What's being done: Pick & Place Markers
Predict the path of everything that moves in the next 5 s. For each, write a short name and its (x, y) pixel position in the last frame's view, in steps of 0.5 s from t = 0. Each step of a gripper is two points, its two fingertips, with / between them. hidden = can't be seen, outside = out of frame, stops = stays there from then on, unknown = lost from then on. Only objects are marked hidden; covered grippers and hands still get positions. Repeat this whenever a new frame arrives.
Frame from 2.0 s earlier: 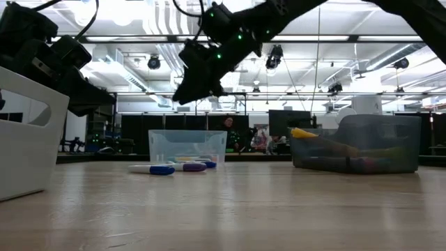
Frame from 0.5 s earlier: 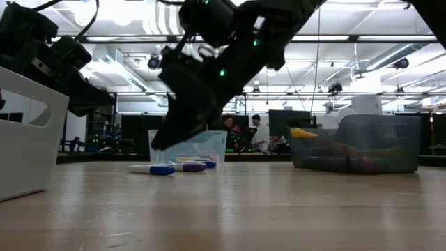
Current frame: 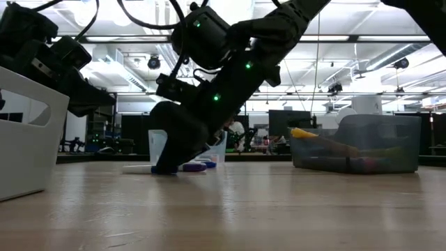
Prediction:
blue-capped marker: (148, 169) (147, 160) (156, 126) (173, 122) (190, 118) (201, 130) (202, 132) (201, 148) (201, 158) stops
robot's right gripper: (157, 173)/(162, 172) (159, 162)/(161, 161) (167, 125)/(168, 124) (183, 117)/(185, 116) (196, 115)/(198, 115) (204, 130)/(206, 129) (202, 131)/(203, 131) (202, 131)/(205, 132) (200, 130)/(206, 132) (184, 115)/(191, 117) (173, 113)/(177, 114)

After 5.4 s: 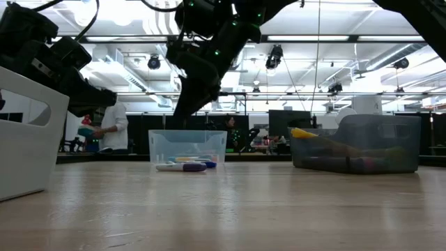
purple-capped marker: (181, 167) (181, 167) (182, 162) (183, 157) (192, 155) (232, 166) (231, 167) (231, 167) (231, 167) (230, 167) (216, 151)
robot's right gripper: (174, 118)/(178, 119) (187, 145)/(190, 144) (189, 165)/(192, 164) (193, 170)/(194, 169) (186, 145)/(187, 145) (189, 105)/(189, 105) (226, 149)/(227, 146) (237, 168)/(237, 163) (230, 155)/(232, 153) (232, 173)/(233, 170) (223, 167)/(223, 167)

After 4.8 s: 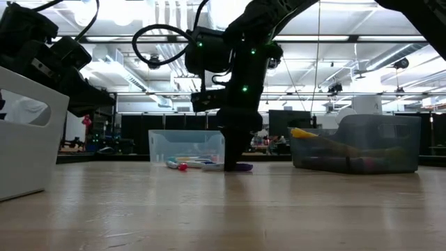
purple-capped marker: (227, 167) (200, 127) (197, 124) (193, 121) (192, 155) stops
robot's right gripper: (229, 171)/(229, 170) (203, 131)/(203, 130) (186, 82)/(187, 82) (194, 108)/(195, 109) (188, 117)/(191, 118) (192, 116)/(197, 118) (201, 120)/(201, 120) (192, 79)/(192, 79) (232, 35)/(232, 36) (276, 31)/(275, 31) (306, 48)/(306, 49)

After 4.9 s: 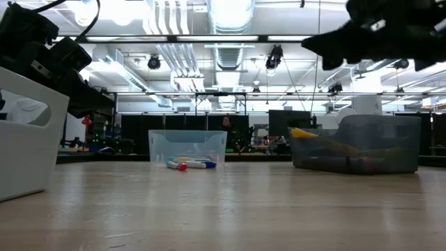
teal-capped marker: (173, 165) (173, 165) (173, 165) (173, 165) (173, 165) (173, 165) (173, 165) (170, 164) (163, 164) (164, 149) (174, 122)
robot's left gripper: (109, 111)/(109, 111) (110, 109)/(110, 109) (120, 81)/(120, 81) (126, 74)/(126, 74) (149, 84)/(149, 84) (171, 122)/(168, 124) (171, 146)/(166, 151) (175, 158)/(170, 163) (168, 163)/(166, 164) (164, 151)/(164, 151) (184, 106)/(184, 106)
robot's right gripper: (300, 43)/(300, 43) (328, 47)/(327, 47) (337, 47)/(337, 47) (345, 35)/(344, 35) (344, 36)/(344, 36) (343, 40)/(343, 40) stops

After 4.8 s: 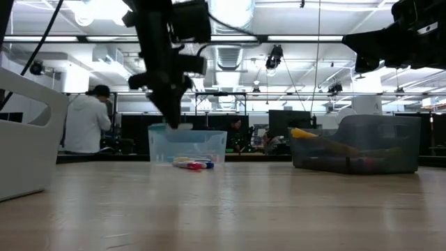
teal-capped marker: (171, 127) (180, 114) (187, 107) (187, 123) (187, 140) (186, 154) (184, 158) stops
robot's left gripper: (175, 125)/(174, 126) (193, 92)/(193, 92) (191, 99)/(191, 99) (194, 111)/(194, 111) (192, 143)/(192, 143) (191, 145)/(191, 145) (187, 139)/(187, 142) (191, 99)/(191, 100) (182, 113)/(177, 115) (188, 149)/(182, 152) (187, 161)/(182, 165)

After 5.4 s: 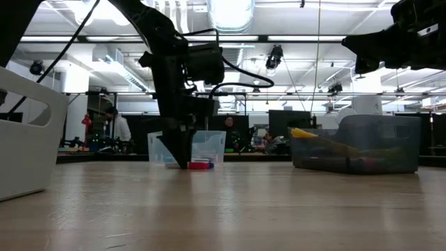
red-capped marker: (187, 165) (191, 144) (193, 125) (194, 111) (191, 125) (187, 139) (186, 143) (188, 151) (188, 155) stops
robot's left gripper: (185, 163)/(184, 164) (187, 144)/(186, 144) (204, 103)/(203, 103) (192, 106)/(192, 106) (191, 116)/(191, 116) (184, 137)/(184, 137) (185, 138)/(185, 138) (185, 136)/(186, 137) (196, 116)/(196, 117) (198, 115)/(196, 115) (198, 127)/(195, 128)

